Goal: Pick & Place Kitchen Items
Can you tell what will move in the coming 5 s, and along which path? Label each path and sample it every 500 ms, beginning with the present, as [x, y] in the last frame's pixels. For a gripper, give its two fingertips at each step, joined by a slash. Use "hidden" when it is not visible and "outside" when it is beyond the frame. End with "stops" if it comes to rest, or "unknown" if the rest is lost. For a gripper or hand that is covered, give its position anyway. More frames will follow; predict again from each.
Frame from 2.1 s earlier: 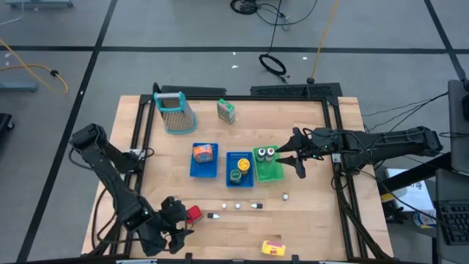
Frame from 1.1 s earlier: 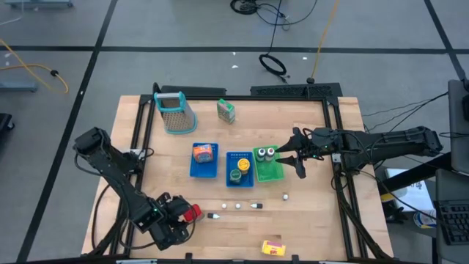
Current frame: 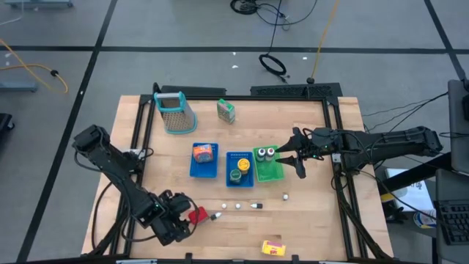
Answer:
red box: [198, 216] [198, 216] [201, 216] [201, 213] [199, 207] [198, 205] [199, 203] [201, 203] [210, 189] [220, 171] [229, 150]
robot's left gripper: [185, 210]/[191, 223] [192, 209]/[198, 222] [197, 211]/[202, 224] [196, 207]/[201, 220] [194, 200]/[200, 214] [196, 202]/[200, 211] [196, 200]/[201, 211] [198, 199]/[201, 209] [202, 190]/[205, 200] [218, 165]/[219, 176] [228, 145]/[229, 155]

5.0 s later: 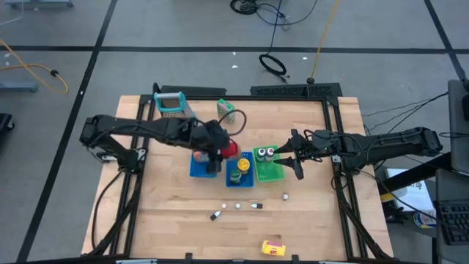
red box: [229, 150] [234, 142] [238, 149] [238, 156] stops
robot's left gripper: [228, 145]/[229, 155] [232, 137]/[233, 147] [237, 147]/[236, 156] [239, 149]/[238, 161] [239, 148]/[238, 161] [237, 144]/[236, 158] [234, 156]/[232, 169] [233, 162]/[231, 175] stops
robot's right gripper: [273, 161]/[273, 153] [273, 161]/[273, 153] [273, 161]/[273, 153] [273, 161]/[273, 153] [273, 161]/[273, 153] [275, 163]/[275, 155] [283, 183]/[283, 175] [288, 193]/[287, 186] [289, 197]/[288, 190] [287, 198]/[286, 191] [284, 200]/[284, 193]

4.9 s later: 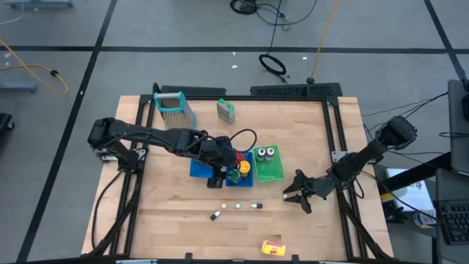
small dark bottle with white cap: [285, 197] [284, 197] [280, 186] [276, 175] [273, 163] [272, 158] [272, 158] [265, 167] [262, 174] [262, 174] [256, 172]
robot's right gripper: [284, 200]/[284, 193] [282, 199]/[282, 197] [280, 199]/[280, 196] [276, 181]/[276, 179] [270, 163]/[271, 160] [270, 158]/[270, 155] [269, 158]/[270, 154] [269, 164]/[269, 158] [271, 189]/[270, 183] [272, 199]/[270, 194] [262, 207]/[261, 202]

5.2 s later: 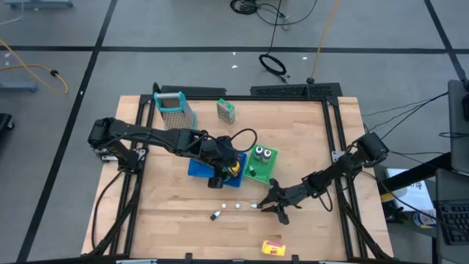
robot's left gripper: [236, 161]/[234, 174] [236, 161]/[234, 174] [236, 161]/[234, 174] [236, 163]/[235, 176] [243, 188]/[247, 199] [249, 199]/[255, 207] [258, 201]/[264, 211] [250, 202]/[257, 211] stops
robot's right gripper: [261, 211]/[260, 205] [260, 209]/[259, 204] [259, 209]/[258, 204] [260, 209]/[259, 203] [264, 212]/[263, 206] [275, 211]/[274, 208] stops

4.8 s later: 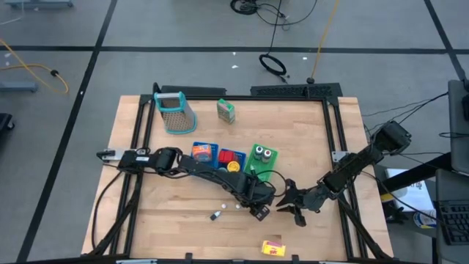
robot's left gripper: [249, 202]/[257, 210] [249, 203]/[253, 207] [251, 203]/[252, 205] [251, 195]/[252, 197] [254, 176]/[255, 178] [255, 155]/[257, 157] [261, 158]/[262, 161] [255, 154]/[260, 161] [253, 163]/[258, 173] [250, 180]/[253, 190] [246, 201]/[247, 210]

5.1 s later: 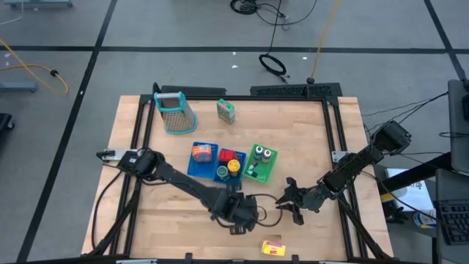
robot's left gripper: [244, 202]/[245, 211] [241, 204]/[241, 212] [239, 202]/[240, 208] [241, 203]/[242, 209] [239, 206]/[239, 211] [238, 207]/[239, 210] [240, 205]/[240, 207] [247, 202]/[247, 205] [255, 180]/[255, 182] [261, 160]/[261, 162] [264, 158]/[265, 165]

